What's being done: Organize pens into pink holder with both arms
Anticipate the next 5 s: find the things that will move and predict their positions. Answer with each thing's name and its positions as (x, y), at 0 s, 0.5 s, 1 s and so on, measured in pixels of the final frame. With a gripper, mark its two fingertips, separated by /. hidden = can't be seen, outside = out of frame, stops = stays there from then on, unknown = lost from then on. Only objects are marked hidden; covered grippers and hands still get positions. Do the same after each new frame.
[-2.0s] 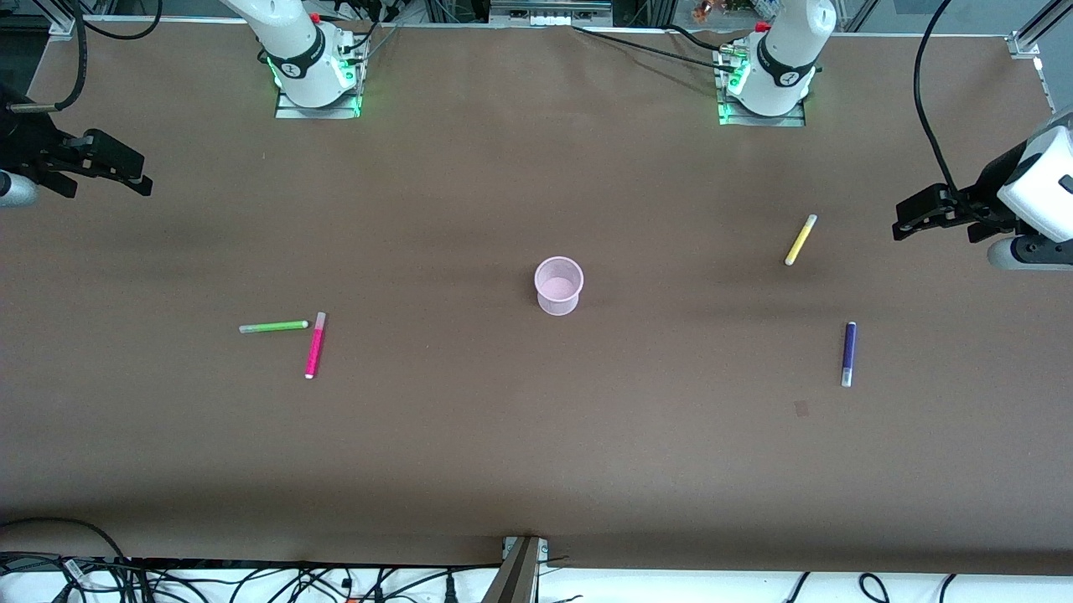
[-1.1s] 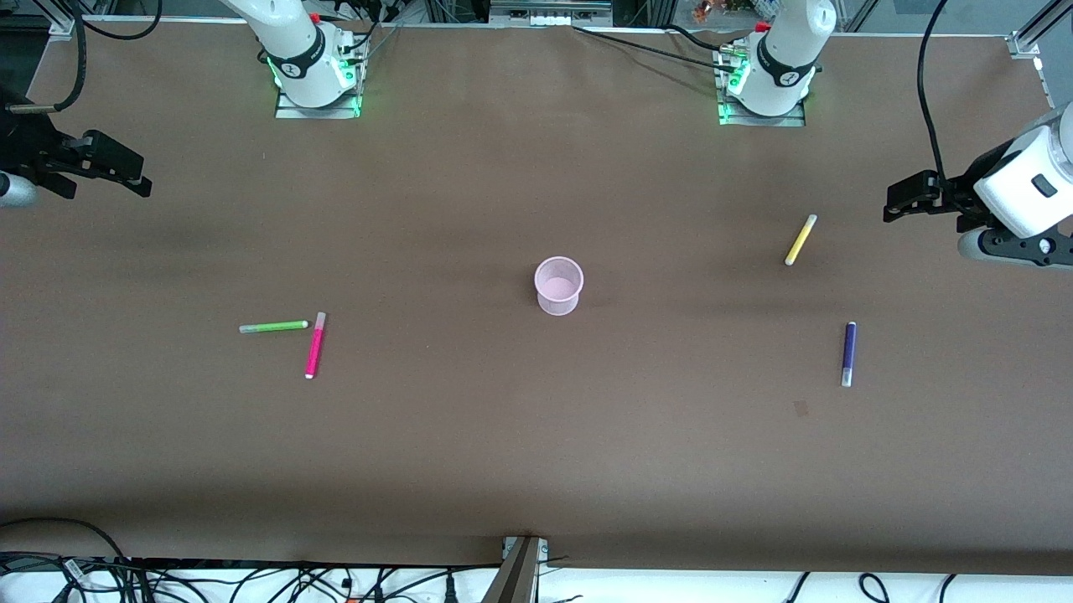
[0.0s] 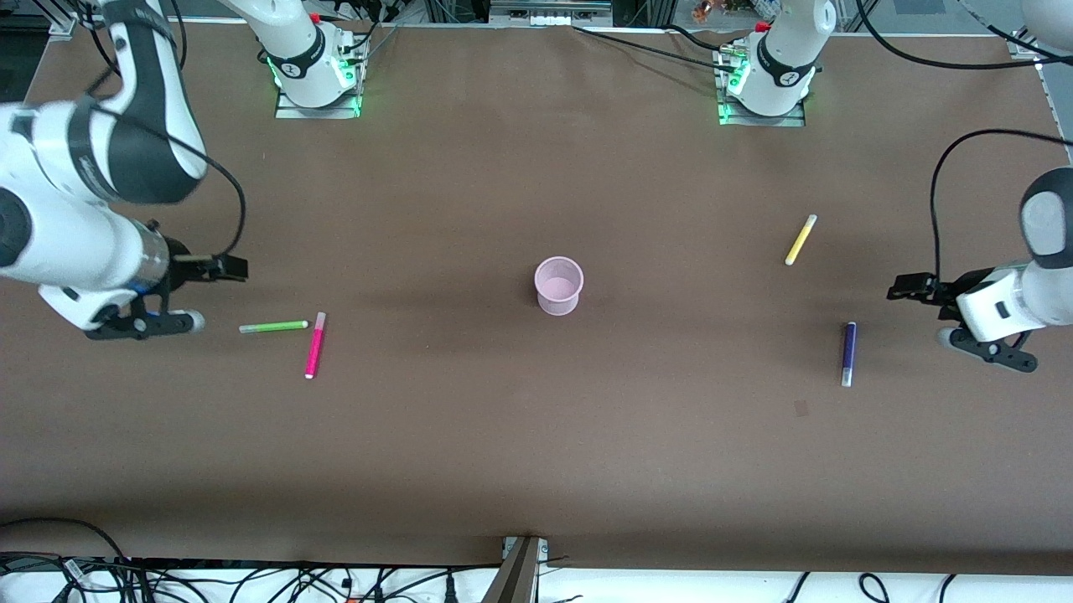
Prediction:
pink pen: (315, 345) (315, 345) (315, 345) (315, 345) (315, 345) (315, 345) (315, 345) (315, 345) (315, 345) (306, 346) (262, 308)
robot's left gripper: (893, 293)/(941, 312) (854, 316)/(897, 333) (844, 327)/(879, 341) (847, 337)/(876, 349) (843, 333)/(871, 345) (843, 331)/(863, 340) stops
robot's right gripper: (179, 278)/(238, 274) (237, 341)/(287, 339) (258, 377)/(302, 378) (282, 377)/(325, 377) (286, 370)/(322, 371) (290, 370)/(322, 371) (295, 370)/(319, 370) (300, 370)/(317, 370) (305, 370)/(313, 370) (298, 376)/(306, 376) (262, 342)/(271, 342)

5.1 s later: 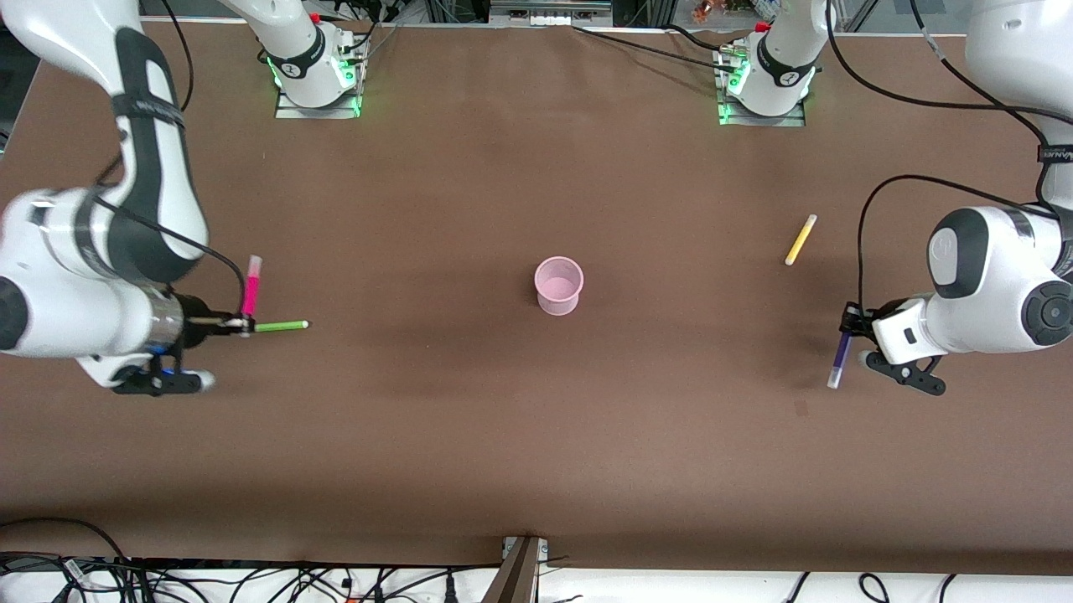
pink pen: (250, 296) (229, 278) (208, 260) (188, 241) stops
purple pen: (842, 353) (778, 330) (714, 308) (650, 285) (612, 259) (589, 252) (578, 258) (573, 258) (568, 259) stops
robot's left gripper: (844, 328)/(852, 332) (788, 307)/(797, 310) (717, 288)/(727, 290) (650, 251)/(660, 252) (616, 224)/(625, 227) (597, 220)/(606, 222) (586, 229)/(594, 232) (584, 225)/(591, 228) (578, 233)/(584, 236) (578, 235)/(585, 238) (577, 242)/(583, 245)
robot's right gripper: (244, 328)/(253, 328) (172, 278)/(183, 278) (178, 277)/(189, 277) stops

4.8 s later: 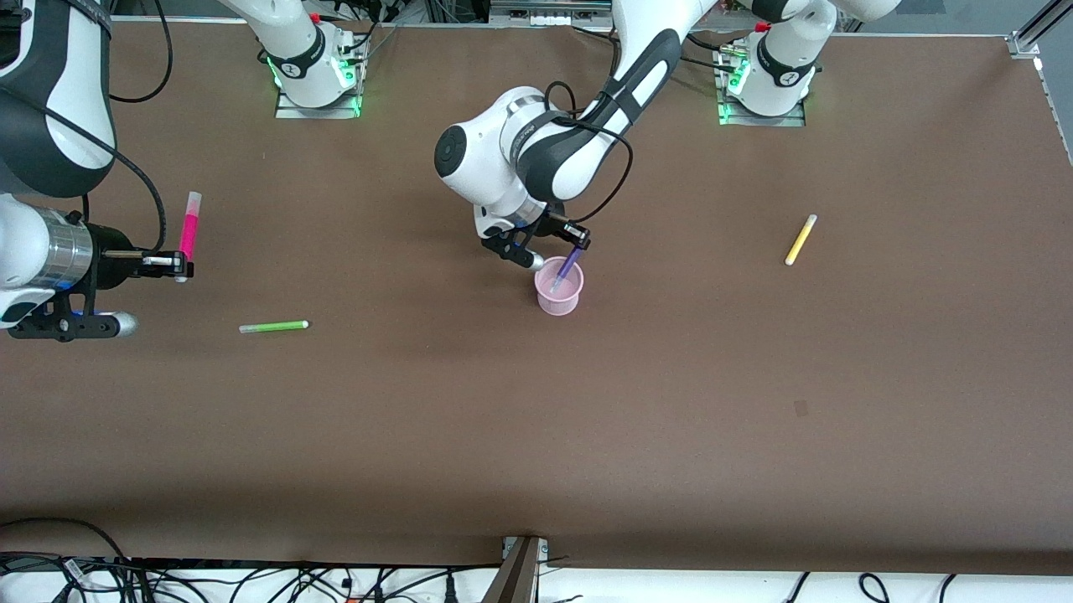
pink pen: (189, 236) (189, 236) (189, 236) (189, 236) (189, 236) (187, 236) (187, 236) (202, 238) (229, 242) (360, 270) (467, 281)
robot's left gripper: (579, 239)/(586, 242) (577, 243)/(584, 246) (580, 241)/(587, 243) (581, 240)/(587, 243) (582, 239)/(588, 242) (575, 235)/(588, 240) (560, 229)/(594, 244) (594, 249)/(644, 261) (723, 269)/(792, 279) (836, 292)/(906, 301) (885, 321)/(951, 330)
robot's right gripper: (179, 270)/(189, 270) (178, 270)/(189, 270) (178, 270)/(189, 270) (178, 270)/(189, 270) (178, 270)/(189, 270) (177, 270)/(188, 270) (175, 269)/(186, 269) (175, 269)/(186, 269) (212, 276)/(223, 278) (336, 300)/(345, 305) (452, 311)/(460, 316)

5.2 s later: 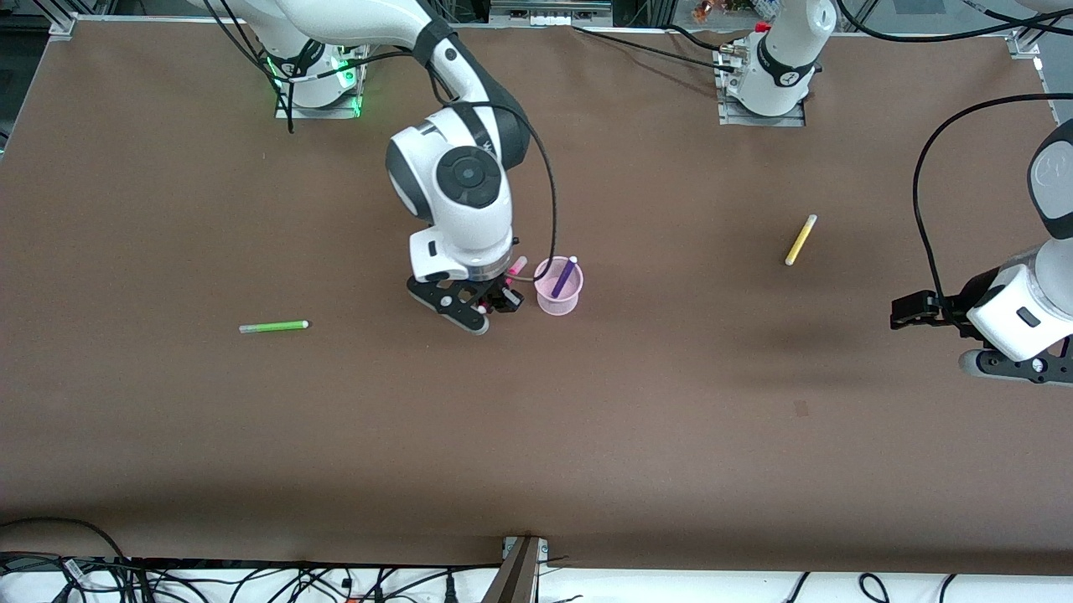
pink pen: (506, 278) (538, 286) (535, 301) (537, 301) (541, 299) (546, 297) (553, 291) stops
robot's left gripper: (894, 323)/(958, 330) (884, 321)/(946, 327) (878, 298)/(941, 306) (872, 291)/(936, 299) (871, 291)/(935, 299) (871, 291)/(934, 299) (871, 291)/(934, 299) (871, 291)/(935, 298) (879, 289)/(944, 296) stops
robot's right gripper: (481, 305)/(489, 310) (517, 296)/(525, 300) (528, 309)/(536, 313) (530, 310)/(538, 314) (535, 306)/(543, 310) (539, 303)/(548, 307) (530, 294)/(566, 308) (500, 285)/(548, 307) (422, 257)/(479, 273) (313, 217)/(378, 220) (196, 153)/(261, 152)

